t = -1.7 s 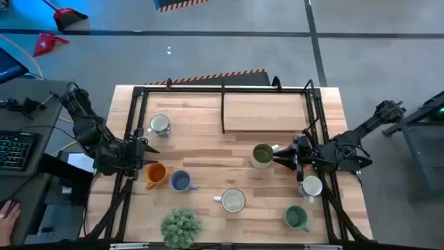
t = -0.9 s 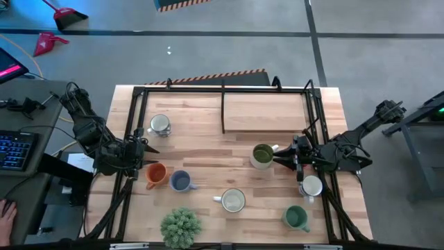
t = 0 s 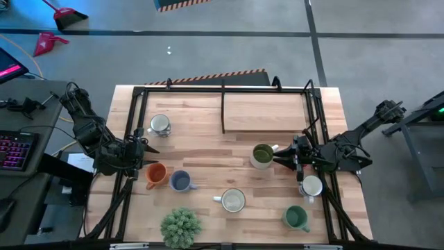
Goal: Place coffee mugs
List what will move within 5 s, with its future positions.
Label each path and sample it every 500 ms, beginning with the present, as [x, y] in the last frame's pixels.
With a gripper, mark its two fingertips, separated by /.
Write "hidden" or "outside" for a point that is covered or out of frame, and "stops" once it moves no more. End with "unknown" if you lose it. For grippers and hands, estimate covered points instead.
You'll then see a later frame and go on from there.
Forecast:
robot's left gripper: [160, 154]/[159, 161] [160, 154]/[159, 161] [160, 154]/[159, 162] [160, 154]/[160, 161] [163, 145]/[164, 153] [162, 128]/[166, 135] [157, 108]/[163, 113] [161, 102]/[167, 108] [179, 88]/[182, 95] [205, 98]/[207, 105] [207, 102]/[208, 108]
robot's right gripper: [273, 159]/[273, 155] [273, 159]/[273, 155] [273, 159]/[273, 155] [273, 159]/[273, 155] [271, 150]/[272, 146] [269, 138]/[270, 134] [267, 129]/[268, 125] [268, 122]/[269, 117] [267, 118]/[268, 113] [257, 120]/[257, 116] [259, 143]/[259, 138]

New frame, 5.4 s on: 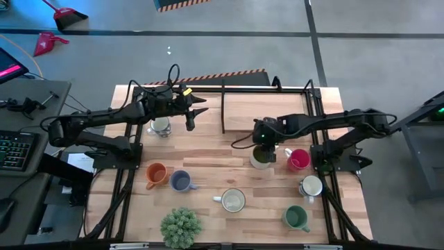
white mug with green interior: [262, 156] [262, 156] [262, 156] [259, 158] [254, 147] [250, 133] [248, 119] [241, 118] stops
robot's right gripper: [260, 146]/[260, 141] [259, 149]/[259, 145] [258, 151]/[258, 147] [258, 147]/[258, 147] [254, 142]/[254, 142] [252, 121]/[252, 121] [253, 116]/[253, 116] [248, 113]/[248, 113] [248, 115]/[248, 115] [247, 114]/[247, 114] [244, 111]/[246, 111]

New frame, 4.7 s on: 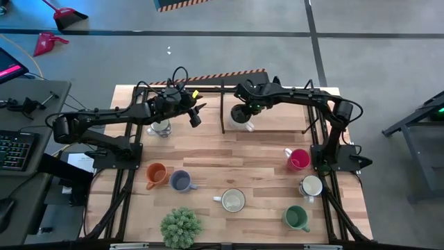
robot's left gripper: [203, 98]/[206, 103] [203, 98]/[206, 103] [203, 98]/[206, 104] [200, 100]/[203, 106] [199, 102]/[202, 107] [202, 105]/[205, 110] [194, 138]/[194, 144] [172, 128]/[173, 135] [161, 121]/[164, 128] [162, 124]/[166, 131] [167, 126]/[170, 133]
robot's right gripper: [246, 113]/[247, 113] [243, 110]/[246, 109] [240, 107]/[242, 106] [252, 102]/[254, 100] [270, 130]/[272, 128] [287, 150]/[289, 147] [277, 156]/[277, 153] [274, 155]/[275, 152] stops

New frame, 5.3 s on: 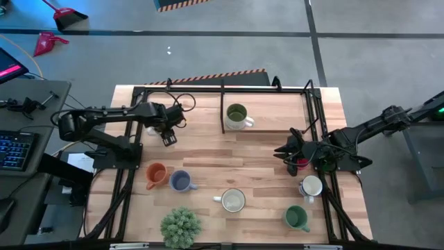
shiny silver mug with white interior: [157, 125] hidden hidden hidden hidden hidden hidden [238, 89] hidden hidden hidden
robot's left gripper: [166, 126]/[169, 132] [170, 128]/[170, 128] [173, 129]/[173, 129] [194, 111]/[194, 111] [213, 91]/[213, 91] [228, 88]/[228, 88] [231, 94]/[231, 94] [233, 95]/[233, 95] [239, 113]/[239, 113] [240, 143]/[240, 143] [234, 156]/[234, 156]

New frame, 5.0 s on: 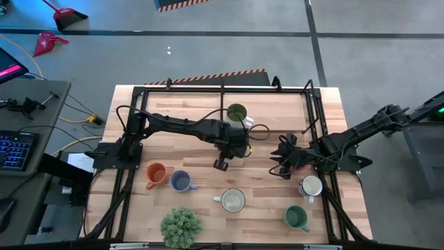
robot's left gripper: [234, 156]/[234, 156] [230, 161]/[230, 161] [230, 161]/[230, 162] [231, 158]/[229, 161] [231, 154]/[229, 160] [222, 148]/[219, 155] [194, 135]/[193, 142] [178, 133]/[178, 140] [184, 133]/[184, 139] stops
robot's right gripper: [270, 157]/[271, 155] [269, 158]/[270, 155] [269, 158]/[270, 155] [270, 158]/[270, 155] [270, 158]/[270, 155] [260, 159]/[260, 156] [246, 155]/[246, 152] [235, 152]/[235, 149] [236, 164]/[236, 161] stops

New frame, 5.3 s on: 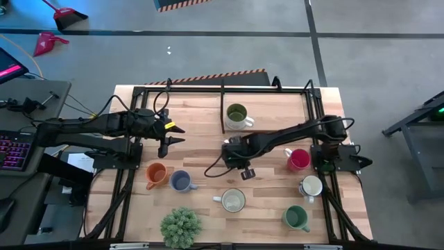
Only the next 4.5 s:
shiny silver mug with white interior: [232, 151] [234, 150] [241, 139] hidden hidden hidden hidden hidden hidden hidden
robot's right gripper: [237, 163]/[236, 160] [234, 161]/[234, 161] [239, 156]/[239, 156] [243, 116]/[243, 116] [257, 94]/[257, 94] [250, 91]/[250, 91] [244, 96]/[244, 96] [248, 102]/[248, 102] [246, 106]/[246, 106] [245, 107]/[245, 107]

